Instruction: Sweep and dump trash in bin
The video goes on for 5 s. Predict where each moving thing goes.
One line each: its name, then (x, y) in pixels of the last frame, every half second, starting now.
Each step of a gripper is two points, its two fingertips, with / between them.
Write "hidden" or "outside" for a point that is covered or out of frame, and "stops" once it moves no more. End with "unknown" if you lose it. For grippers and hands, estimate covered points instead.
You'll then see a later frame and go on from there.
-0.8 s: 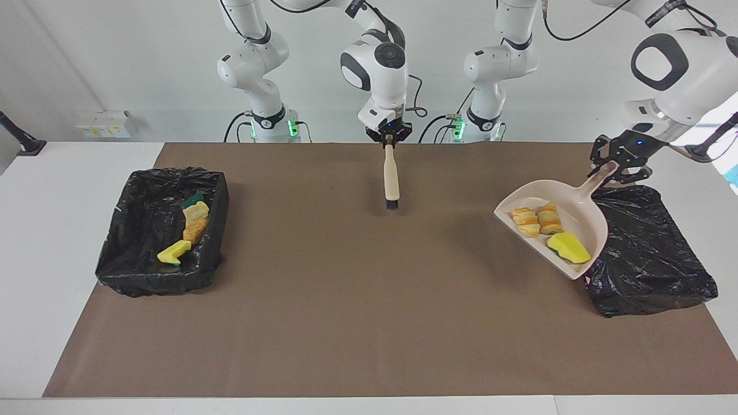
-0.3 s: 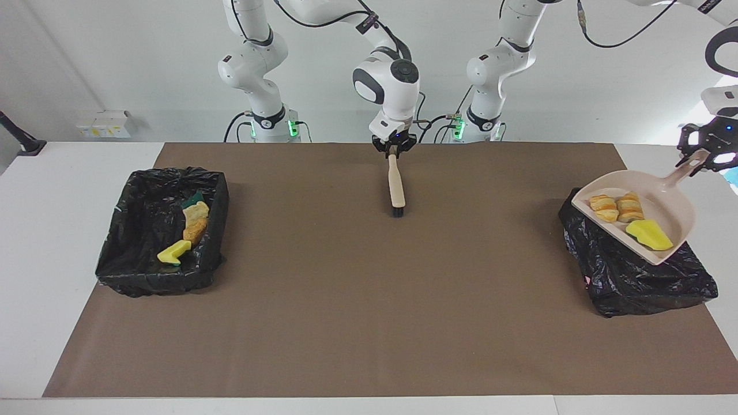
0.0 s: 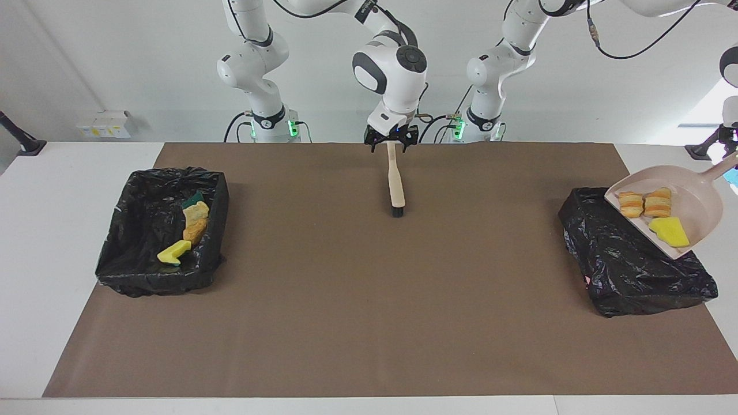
beige dustpan: (671, 206) (665, 207) (694, 203) (665, 233) (626, 268) (524, 291) (421, 300) (395, 290) stops
pale bread piece: (630, 204) (620, 204) (587, 206) stops
golden bread piece: (658, 203) (648, 204) (608, 215) hidden (608, 216) stops
yellow sponge piece: (669, 231) (657, 233) (631, 243) (631, 243) hidden (631, 243) stops
robot's left gripper: (729, 158)/outside (737, 159)/outside outside (715, 168)/(731, 175) (621, 192)/(638, 196) (512, 217)/(525, 219) (423, 237)/(434, 240) (399, 234)/(409, 236) (393, 232)/(407, 233) (420, 220)/(453, 220) (522, 198)/(557, 197)
robot's right gripper: (369, 152)/(398, 152) (324, 163)/(357, 157) (267, 178)/(304, 170) (217, 182)/(257, 177) (189, 189)/(232, 185) (145, 153)/(188, 154) (157, 151)/(199, 151) stops

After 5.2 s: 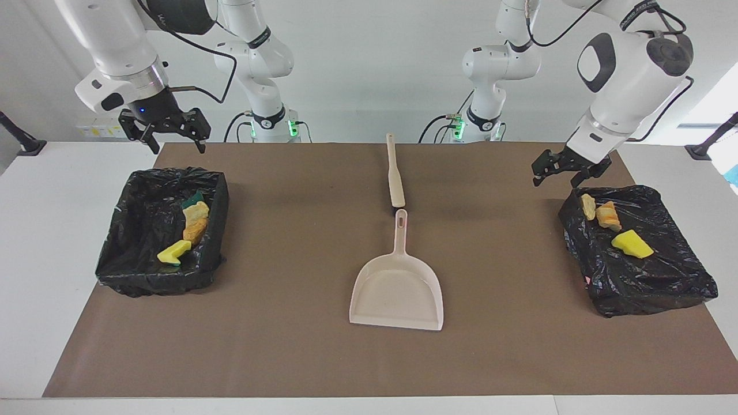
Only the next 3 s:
robot's left gripper: (537, 185)/(572, 186) (554, 142)/(592, 143) stops

